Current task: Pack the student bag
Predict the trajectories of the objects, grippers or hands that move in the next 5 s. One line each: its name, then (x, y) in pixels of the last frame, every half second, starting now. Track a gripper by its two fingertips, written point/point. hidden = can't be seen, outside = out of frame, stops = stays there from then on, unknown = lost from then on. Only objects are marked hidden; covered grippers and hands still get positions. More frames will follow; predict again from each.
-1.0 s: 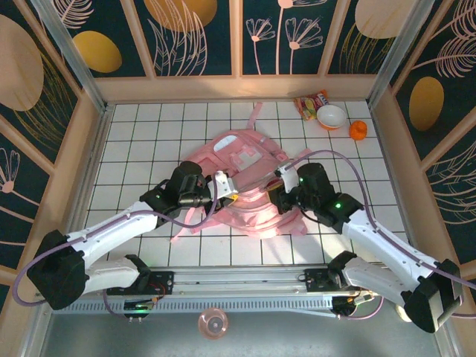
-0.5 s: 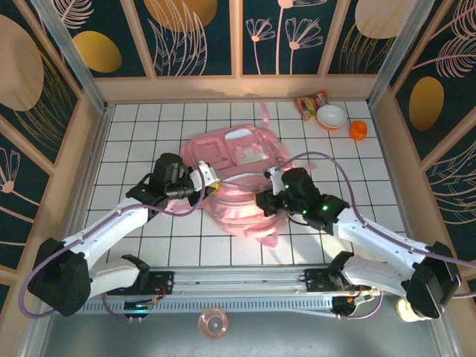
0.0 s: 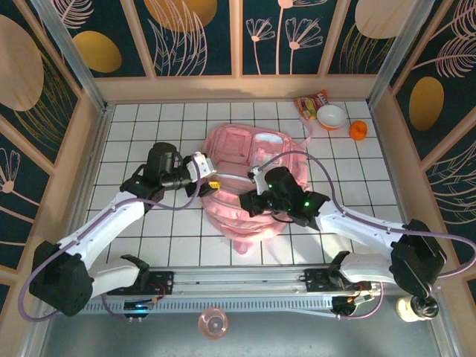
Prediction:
pink backpack: (252, 180) (253, 180) (251, 180) (240, 178) stops
robot's left gripper: (212, 164)/(219, 183) (226, 176)/(227, 198) (226, 184)/(226, 184) (215, 168)/(219, 188) (248, 176)/(249, 194) (250, 183)/(251, 183) (248, 186)/(248, 186) (235, 169)/(244, 190) (213, 182)/(228, 192) (192, 178)/(215, 183) (126, 181)/(154, 173)
robot's right gripper: (239, 200)/(239, 200) (240, 198)/(240, 198) (254, 192)/(254, 192) (266, 190)/(266, 190) (263, 192)/(263, 192) (274, 184)/(274, 184) (273, 178)/(273, 178) (280, 165)/(291, 168) (270, 175)/(278, 177) (270, 182)/(282, 186) (313, 159)/(337, 164)

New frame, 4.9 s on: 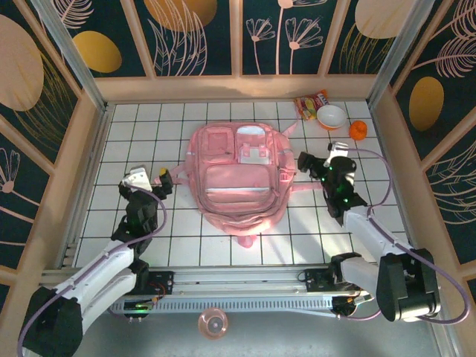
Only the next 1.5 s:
robot's left gripper: (132, 176)/(160, 169) (121, 182)/(148, 174) (117, 166)/(144, 158) (119, 167)/(145, 159)
robot's right gripper: (305, 153)/(329, 159) (314, 166)/(339, 167) (320, 160)/(345, 162) (320, 160)/(345, 162)

